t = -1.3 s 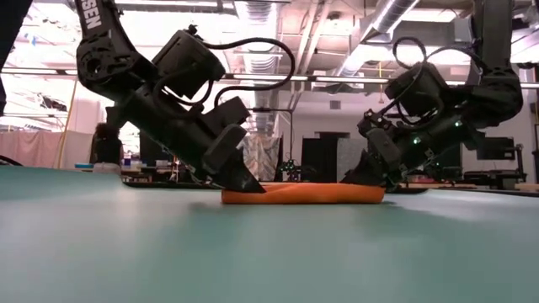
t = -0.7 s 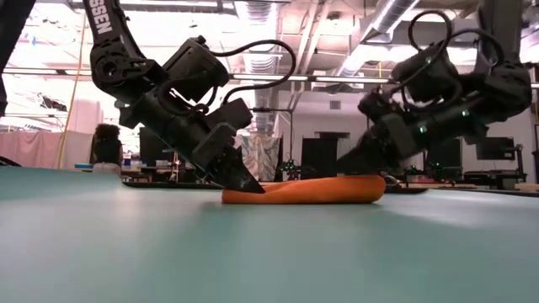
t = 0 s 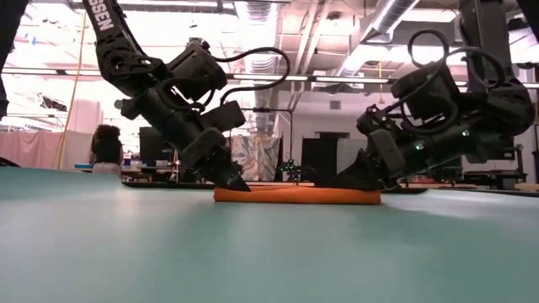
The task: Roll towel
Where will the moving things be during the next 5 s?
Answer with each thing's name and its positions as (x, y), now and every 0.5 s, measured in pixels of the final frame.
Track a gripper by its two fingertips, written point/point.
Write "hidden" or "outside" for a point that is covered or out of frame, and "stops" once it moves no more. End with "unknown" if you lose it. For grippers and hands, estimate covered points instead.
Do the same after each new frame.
left gripper: (251, 191)/(248, 189) (264, 162)/(261, 159) (271, 159)/(268, 157) (269, 190)/(265, 189) (267, 185)/(263, 184) (257, 150)/(253, 149) (241, 72)/(237, 74) (195, 65)/(191, 67) (164, 67)/(162, 69) (154, 75)/(151, 78) (140, 93)/(137, 95)
right gripper: (314, 185)/(318, 183) (314, 185)/(318, 183) (314, 185)/(318, 183) (314, 185)/(318, 183) (314, 183)/(317, 181) (317, 157)/(320, 155) (344, 69)/(346, 67) (394, 52)/(396, 50) (420, 52)/(423, 50) (415, 73)/(418, 71) (415, 82)/(418, 80)

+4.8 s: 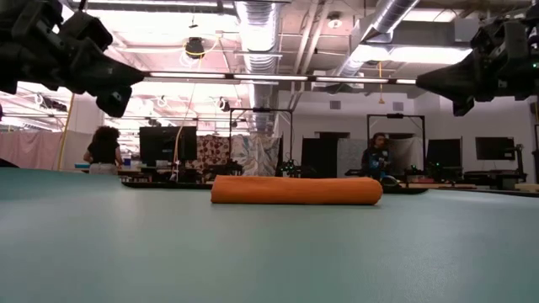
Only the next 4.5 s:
left gripper: (145, 75)/(142, 77) (132, 121)/(129, 122) (135, 135)/(132, 137) (140, 103)/(136, 105) (139, 97)/(137, 99) stops

